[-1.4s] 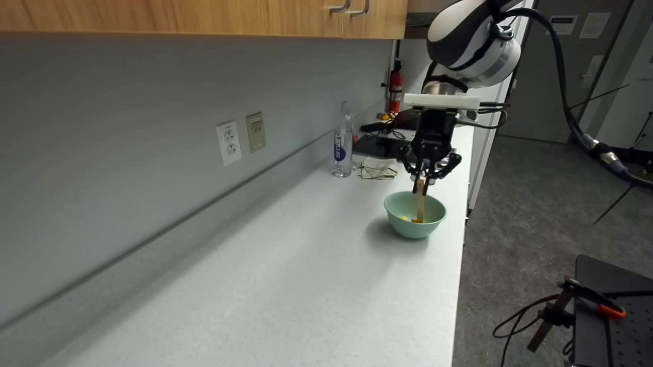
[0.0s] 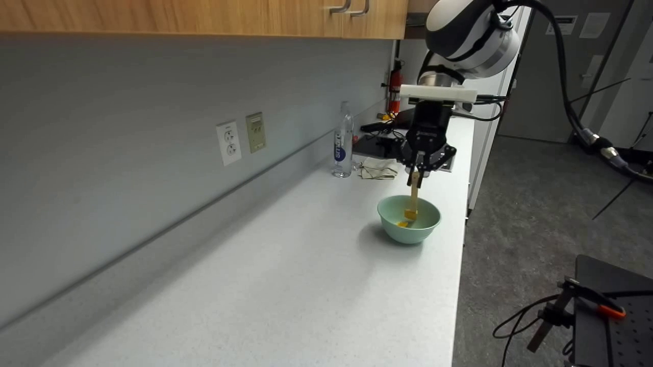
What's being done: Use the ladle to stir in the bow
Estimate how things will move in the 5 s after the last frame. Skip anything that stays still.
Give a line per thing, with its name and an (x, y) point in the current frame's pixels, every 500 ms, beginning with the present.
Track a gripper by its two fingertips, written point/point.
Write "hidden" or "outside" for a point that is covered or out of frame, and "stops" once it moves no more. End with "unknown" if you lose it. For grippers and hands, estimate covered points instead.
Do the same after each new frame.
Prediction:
wooden ladle: (413, 197) (413, 196) (413, 195) (412, 195) (410, 195) (406, 196) (402, 192) (403, 188) (410, 184) (408, 187) (403, 190)
gripper: (418, 188)/(411, 187) (415, 192)/(408, 190) (415, 188)/(408, 186) (417, 186)/(410, 185) (414, 187)/(407, 185) (409, 185)/(402, 183) (404, 180)/(397, 178) (407, 175)/(401, 173) (413, 172)/(407, 171) (412, 177)/(405, 176) (406, 176)/(399, 174)

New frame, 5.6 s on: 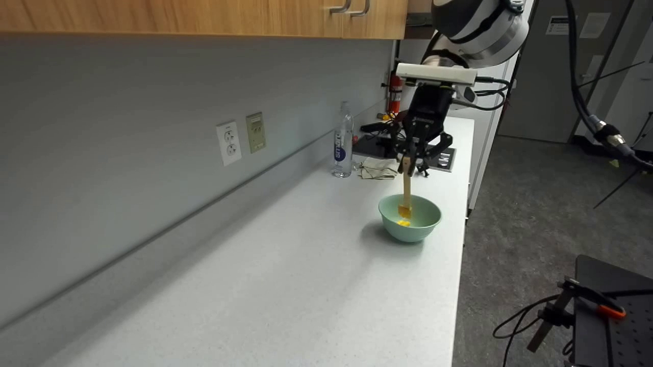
wooden ladle: (406, 189) (410, 181) (407, 185) (405, 187) (405, 194) (404, 202) (401, 206) (407, 223) stops
gripper: (409, 176)/(402, 174) (410, 172)/(403, 170) (407, 172)/(400, 170) (405, 173)/(398, 171) (408, 185)/(401, 183) (406, 196)/(400, 193) (402, 197)/(396, 195) (414, 204)/(387, 195) (428, 195)/(387, 184) (438, 172)/(397, 165) (438, 153)/(398, 142)

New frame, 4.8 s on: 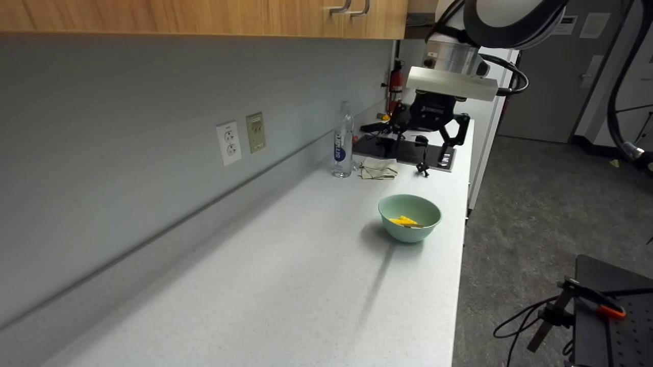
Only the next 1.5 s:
gripper: (437, 160)/(397, 151) (445, 145)/(404, 133) (453, 145)/(411, 134) (454, 145)/(412, 133)

